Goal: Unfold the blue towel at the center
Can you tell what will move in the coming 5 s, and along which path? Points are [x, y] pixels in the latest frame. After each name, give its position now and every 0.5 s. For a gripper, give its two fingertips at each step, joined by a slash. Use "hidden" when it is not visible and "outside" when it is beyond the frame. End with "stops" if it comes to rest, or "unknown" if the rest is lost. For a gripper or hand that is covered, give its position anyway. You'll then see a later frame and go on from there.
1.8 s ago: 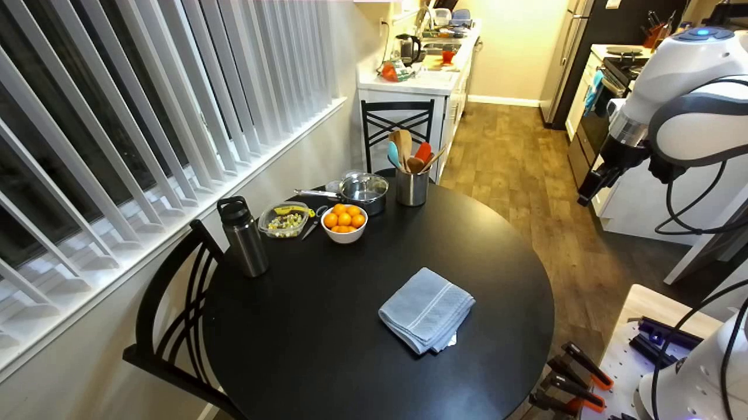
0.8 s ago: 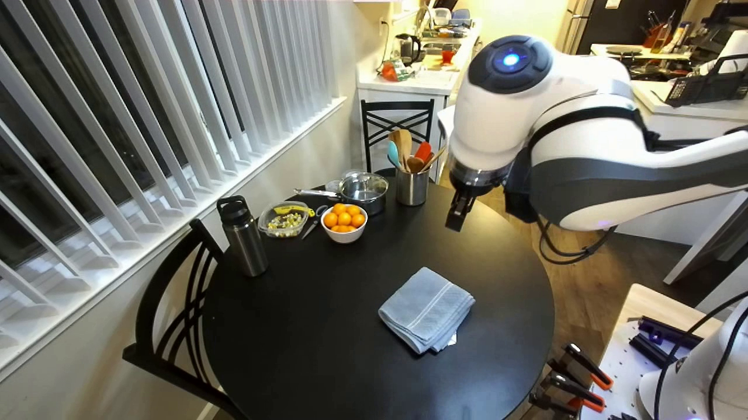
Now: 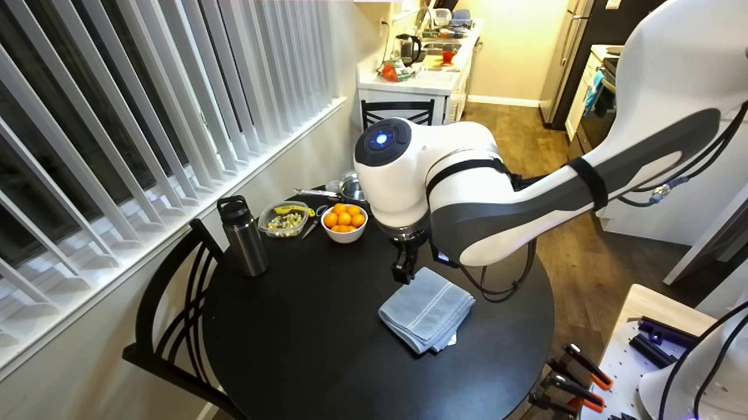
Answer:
gripper: [422, 236]/[410, 273] [421, 237]/[409, 274] [403, 291]/[387, 330] [412, 313]/[392, 346] [417, 320]/[395, 349] [419, 319]/[399, 347] [422, 315]/[403, 342] [425, 311]/[407, 338] [427, 308]/[409, 335] [426, 310]/[413, 330] [422, 314]/[418, 320]

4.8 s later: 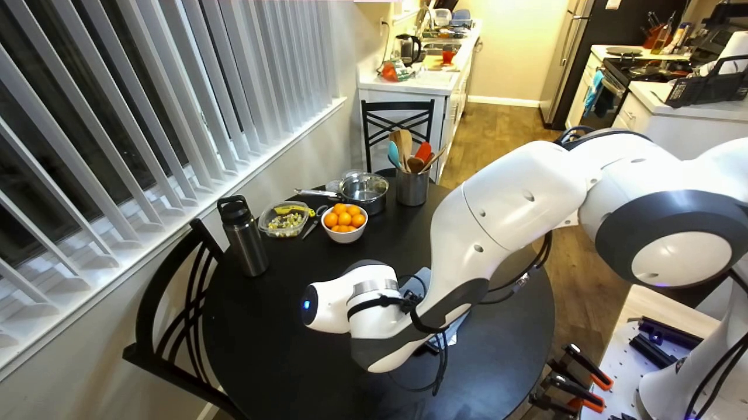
blue towel: [427, 309] [427, 309] [427, 308] [429, 308] [434, 302] [440, 295] [447, 290] [452, 286] [454, 285] [455, 288] [455, 292]
gripper: [424, 312]/[417, 324] [420, 316]/[419, 318] [421, 308]/[419, 311] [434, 289]/[432, 292] [452, 278]/[450, 280] [476, 275]/[474, 277] [492, 259]/[490, 261] [501, 248]/[500, 250] [500, 238]/[499, 240] [498, 232]/[498, 241] [497, 226]/[497, 247]

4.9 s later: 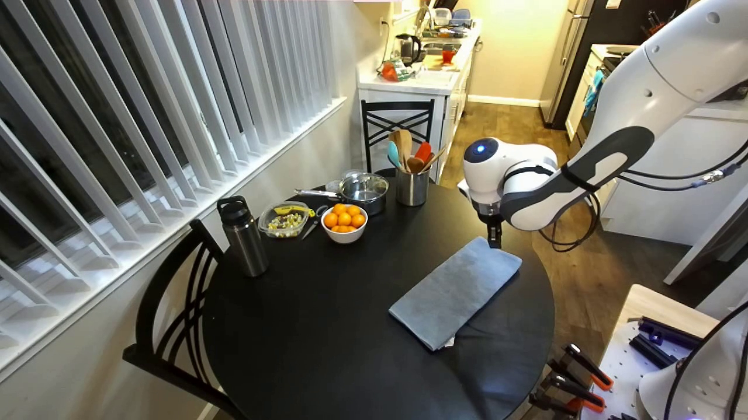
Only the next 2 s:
gripper: [498, 228]/[498, 246] [488, 228]/[486, 255] [478, 241]/[473, 266] stops

